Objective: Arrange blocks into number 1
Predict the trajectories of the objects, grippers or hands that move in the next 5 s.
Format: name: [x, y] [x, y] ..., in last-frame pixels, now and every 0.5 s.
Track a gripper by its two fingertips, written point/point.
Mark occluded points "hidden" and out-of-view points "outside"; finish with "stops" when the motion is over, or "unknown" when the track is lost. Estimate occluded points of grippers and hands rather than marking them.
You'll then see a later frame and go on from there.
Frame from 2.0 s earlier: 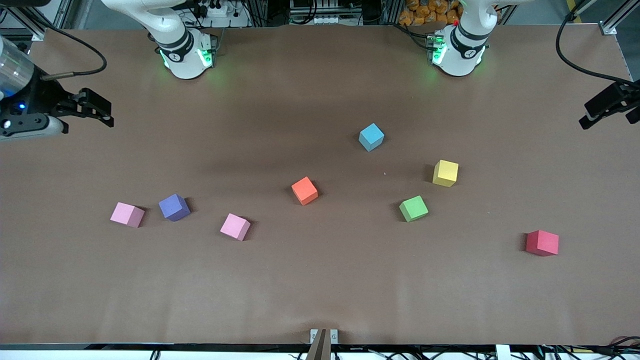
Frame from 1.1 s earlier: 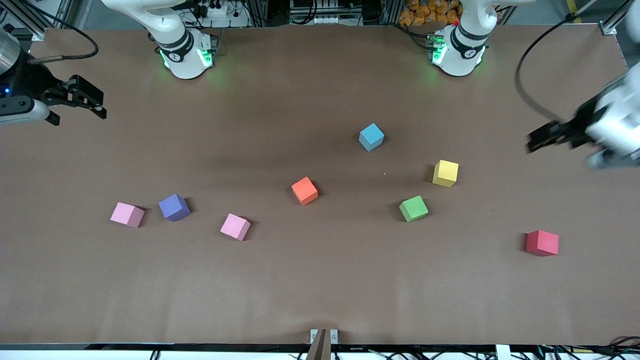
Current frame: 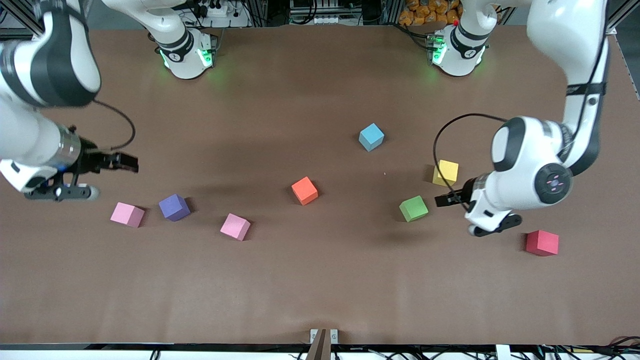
purple block: [174, 208] [174, 208] [174, 208] [174, 208] [174, 208] [174, 208] [177, 207] [200, 198] [242, 169] [291, 133] [312, 112]
green block: [413, 208] [413, 208] [413, 208] [413, 208] [413, 208] [413, 208] [413, 208] [409, 204] [412, 196] [424, 183] [429, 174]
robot's left gripper: [439, 201]/[467, 193] [420, 206]/[447, 199] [407, 212]/[432, 206] [405, 214]/[429, 206] [406, 215]/[430, 207] [404, 215]/[427, 206] [400, 213]/[420, 206] [402, 212]/[418, 207] [400, 197]/[418, 191] [413, 182]/[434, 182] [420, 172]/[441, 173]
robot's right gripper: [102, 169]/[137, 169] [122, 201]/[152, 198] [153, 204]/[181, 195] [156, 204]/[182, 193] [157, 211]/[182, 198] [156, 214]/[181, 202] [162, 214]/[179, 205] [179, 205]/[196, 199] [233, 172]/[250, 171] [282, 131]/[298, 130] [304, 105]/[319, 106]

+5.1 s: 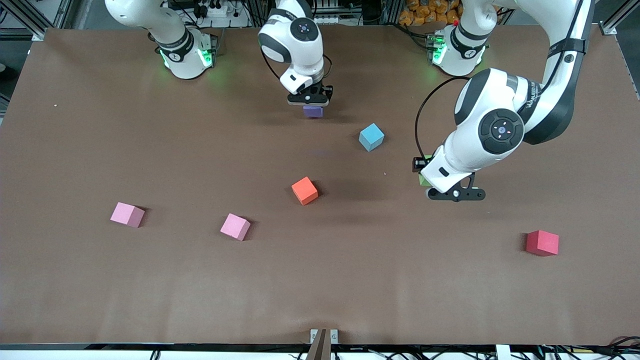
green block: [429, 173] hidden hidden hidden hidden hidden hidden [324, 121] [320, 121] stops
robot's left gripper: [420, 171]/[440, 171] [403, 156]/[423, 157] [383, 144]/[402, 145] [381, 143]/[400, 145] [377, 141]/[395, 142] [357, 137]/[374, 136] [328, 129]/[344, 127] [312, 116]/[328, 115] [310, 115]/[325, 115] [308, 118]/[324, 118] [306, 113]/[321, 114]
robot's right gripper: [305, 105]/[320, 106] [306, 104]/[321, 105] [303, 103]/[323, 103] [305, 101]/[329, 103] [296, 106]/[322, 108] [256, 147]/[283, 151] [194, 175]/[221, 180] [178, 177]/[205, 182] stops

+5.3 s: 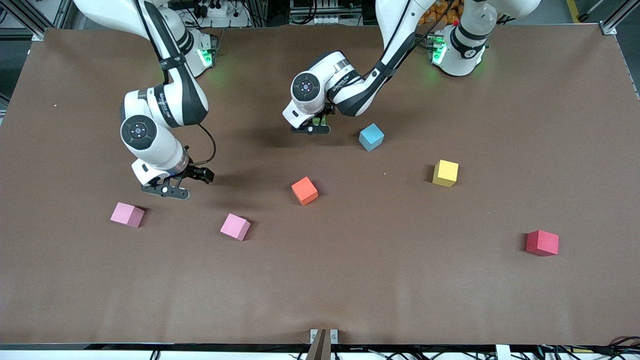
orange block: [305, 191] [305, 191] [305, 191] [305, 191] [305, 191] [305, 191] [305, 191] [305, 192] [305, 188] [312, 170] [319, 147]
yellow block: [445, 173] [445, 173] [445, 173] [445, 173] [445, 173] [445, 173] [445, 173] [445, 173] [445, 179] [439, 191] [428, 195]
robot's left gripper: [302, 113]/[324, 113] [319, 127]/[345, 131] [385, 155]/[415, 158] [445, 165]/[474, 161] [448, 159]/[475, 158] [435, 154]/[461, 159] [435, 157]/[461, 162] [434, 162]/[460, 167] [439, 169]/[455, 172] [433, 185]/[450, 186] [419, 186]/[437, 185]
robot's right gripper: [179, 176]/[207, 181] [180, 176]/[207, 181] [198, 183]/[224, 193] [242, 195]/[262, 213] [282, 191]/[300, 210] [295, 185]/[311, 204] [300, 180]/[316, 199] [299, 181]/[314, 198] [302, 185]/[315, 196] [302, 162]/[318, 168] [312, 139]/[329, 142]

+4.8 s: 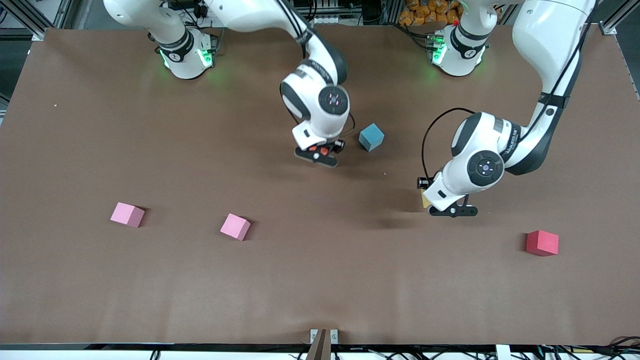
orange block: [321, 151] [315, 146] [311, 144] [313, 140] [314, 137] [315, 134] [315, 134] [315, 134] [315, 134] [315, 134] hidden
yellow block: [432, 196] [425, 195] [424, 195] [422, 195] [420, 194] [416, 193] hidden hidden hidden [361, 168] [350, 165]
robot's left gripper: [424, 187]/[442, 187] [416, 185]/[435, 185] [416, 185]/[434, 185] [414, 185]/[432, 184] [412, 184]/[430, 184] [407, 182]/[425, 182] [404, 181]/[422, 182] [400, 180]/[418, 181] [391, 176]/[409, 177] [362, 162]/[380, 165] [334, 154]/[350, 159]
robot's right gripper: [311, 146]/[327, 151] [304, 140]/[321, 141] [302, 139]/[319, 140] [305, 135]/[321, 135] [306, 133]/[322, 133] [307, 130]/[324, 130] [306, 127]/[326, 129] [304, 127]/[328, 129] [288, 134]/[314, 138] [238, 169]/[265, 175] [161, 188]/[190, 191]

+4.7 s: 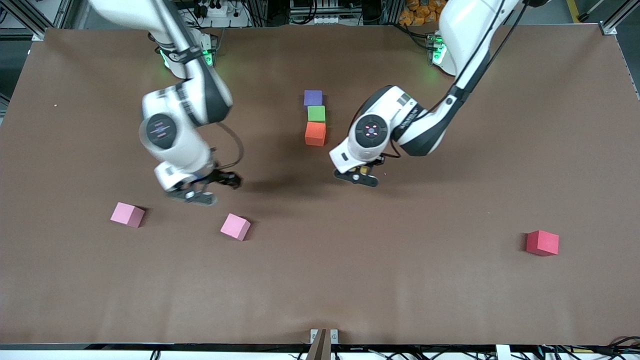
yellow block: [361, 168] [344, 164] [327, 160] [324, 155] [322, 151] [321, 146] stops
robot's left gripper: [350, 158]/[367, 162] [326, 153]/[341, 158] [318, 150]/[333, 154] [317, 150]/[332, 151] [313, 145]/[328, 146] [313, 137]/[328, 138] [312, 134]/[327, 135] [308, 133]/[328, 134] [309, 132]/[334, 132] [349, 150]/[377, 155] [412, 180]/[443, 178]
robot's right gripper: [209, 180]/[237, 186] [143, 189]/[172, 190] [128, 187]/[157, 186] [131, 187]/[161, 185] [133, 186]/[162, 185] [136, 186]/[165, 185] [136, 186]/[165, 185] [137, 186]/[166, 184] [137, 186]/[167, 184] [144, 192]/[174, 192] [156, 223]/[185, 228]

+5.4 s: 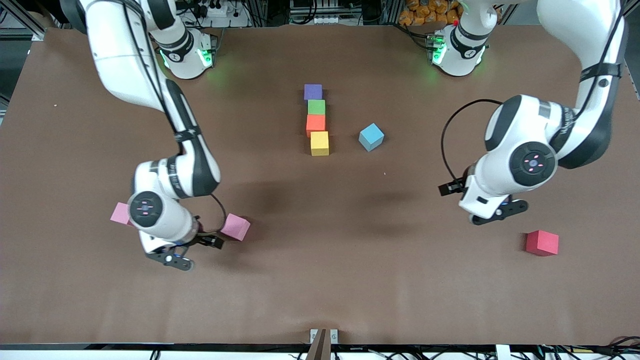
pink block: [235, 227] [235, 227] [235, 227] [251, 217] [284, 197] [318, 176] [322, 167] [319, 162] stops
robot's left gripper: [446, 190]/[477, 180] [500, 192]/[535, 184] [545, 164]/[588, 161] [557, 122]/[601, 119] [575, 121]/[617, 119] stops
robot's right gripper: [189, 236]/[215, 245] [217, 233]/[242, 244] [221, 227]/[245, 236] [239, 223]/[255, 228] [276, 206]/[293, 208] [312, 176]/[328, 174] [310, 167]/[326, 165] [310, 161]/[326, 159] [311, 158]/[327, 157] [302, 159]/[327, 159] [256, 179]/[285, 180]

